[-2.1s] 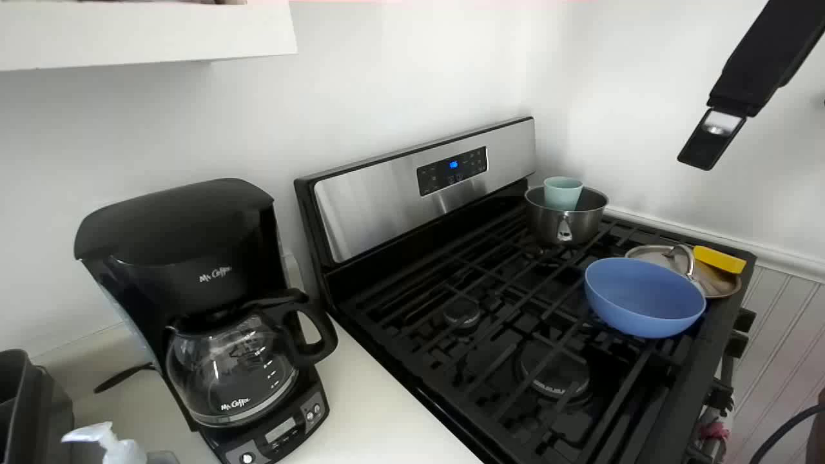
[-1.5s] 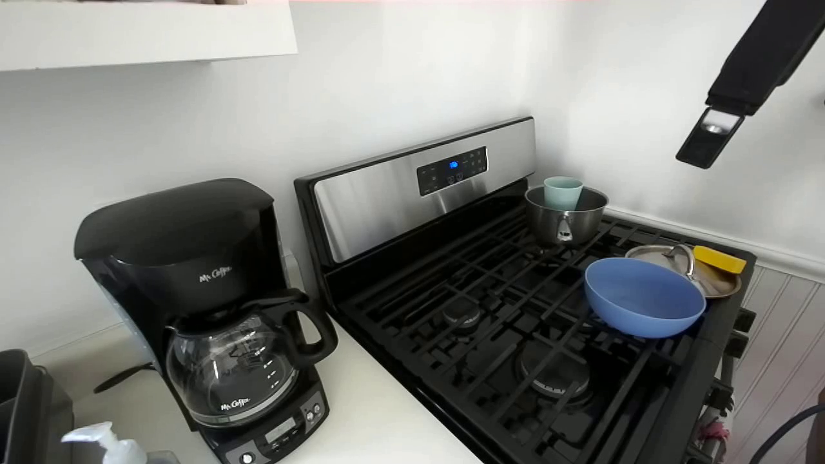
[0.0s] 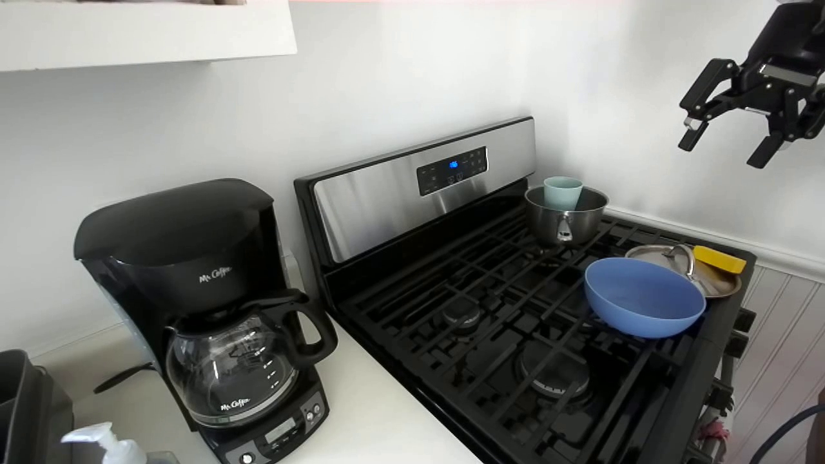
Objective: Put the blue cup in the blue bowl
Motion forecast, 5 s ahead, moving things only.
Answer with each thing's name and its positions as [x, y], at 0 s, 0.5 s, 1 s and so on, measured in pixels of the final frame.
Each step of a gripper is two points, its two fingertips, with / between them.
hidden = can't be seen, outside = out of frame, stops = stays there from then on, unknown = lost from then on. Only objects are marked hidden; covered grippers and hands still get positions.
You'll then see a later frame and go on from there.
light blue cup: [561, 202] [561, 202] [561, 202] [561, 202] [561, 202] [561, 202] [560, 202] [557, 201] [555, 198] [560, 182] [586, 179]
gripper: [751, 166]/[686, 151] [749, 170]/[684, 153] [678, 147]/[626, 126] [627, 152]/[588, 135] [618, 156]/[581, 141] [592, 182]/[562, 166] [573, 199]/[551, 186] [571, 200]/[561, 193] [566, 197]/[565, 196] [572, 178]/[571, 178] [603, 164]/[601, 163]

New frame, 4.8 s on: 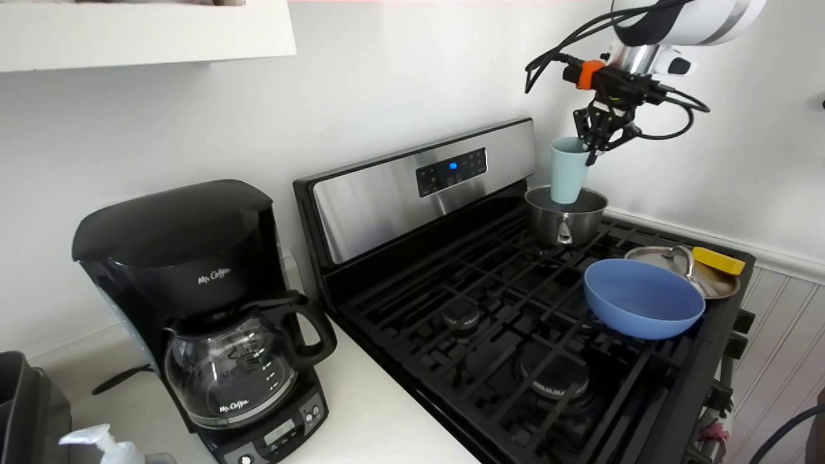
light blue cup: [570, 169] [609, 195] [641, 222] [648, 242] [641, 251] [642, 267] [635, 273] [634, 273] [636, 274] stops
gripper: [588, 163]/[587, 162] [631, 180]/[629, 179] [685, 214]/[681, 213] [682, 233]/[679, 232] [674, 241]/[671, 240] [674, 256]/[671, 256] [665, 267]/[662, 266] [664, 267]/[661, 266] [667, 269]/[664, 269] stops

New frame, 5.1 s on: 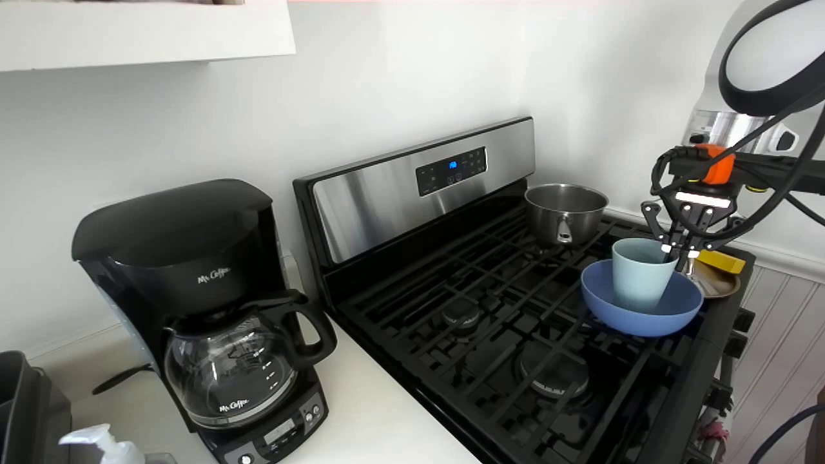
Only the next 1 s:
gripper: [674, 268]/[667, 267] [695, 270]/[652, 260] [722, 256]/[653, 242]

